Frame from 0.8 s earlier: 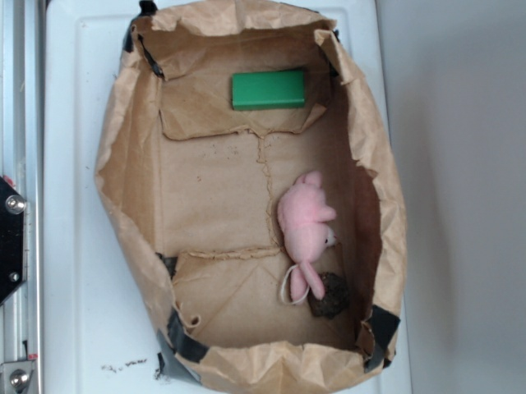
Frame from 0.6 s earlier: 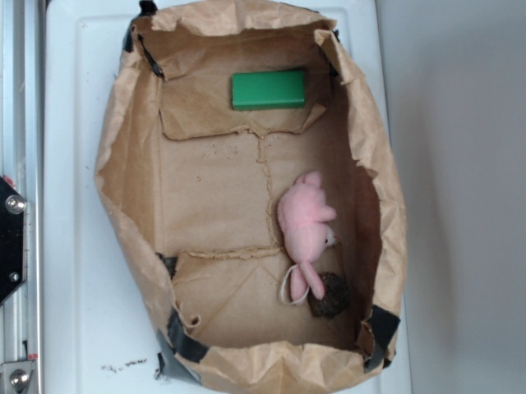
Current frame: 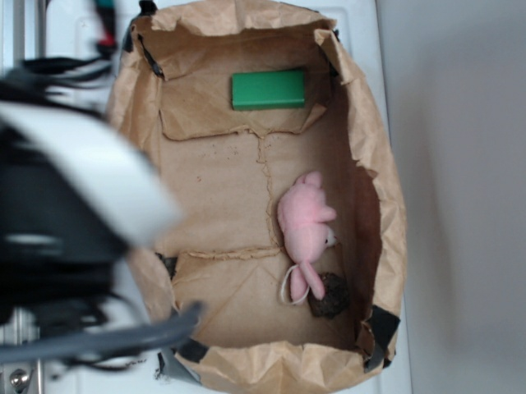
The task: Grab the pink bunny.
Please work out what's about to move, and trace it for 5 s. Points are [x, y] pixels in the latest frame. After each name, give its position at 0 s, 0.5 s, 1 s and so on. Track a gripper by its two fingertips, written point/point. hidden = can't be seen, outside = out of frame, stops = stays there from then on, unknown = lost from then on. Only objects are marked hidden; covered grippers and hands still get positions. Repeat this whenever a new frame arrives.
pink plush bunny: [306, 228] [306, 228] [306, 228] [306, 228] [306, 228] [306, 228] [306, 228] [306, 228] [305, 228] [299, 227] [272, 213]
robot's right gripper: [91, 163]/[101, 288] [290, 135]/[272, 233] [292, 134]/[273, 232] [301, 145]/[242, 213] [296, 181]/[220, 216] [316, 222]/[238, 245] [338, 222]/[260, 248] [354, 231]/[277, 247] [370, 237]/[294, 247] [366, 231]/[305, 240] [339, 205]/[294, 232]

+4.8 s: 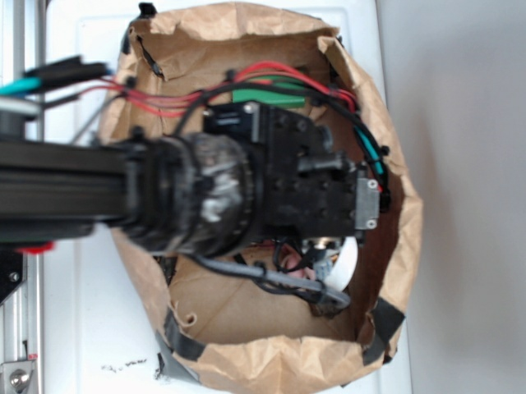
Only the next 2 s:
pink plush bunny: [284, 220] [254, 201] [237, 187] [241, 179] [245, 171]
robot's right gripper: [344, 217]/[295, 237] [340, 175]/[306, 217] [237, 151]/[220, 210] [236, 149]/[222, 215] [255, 129]/[240, 201]

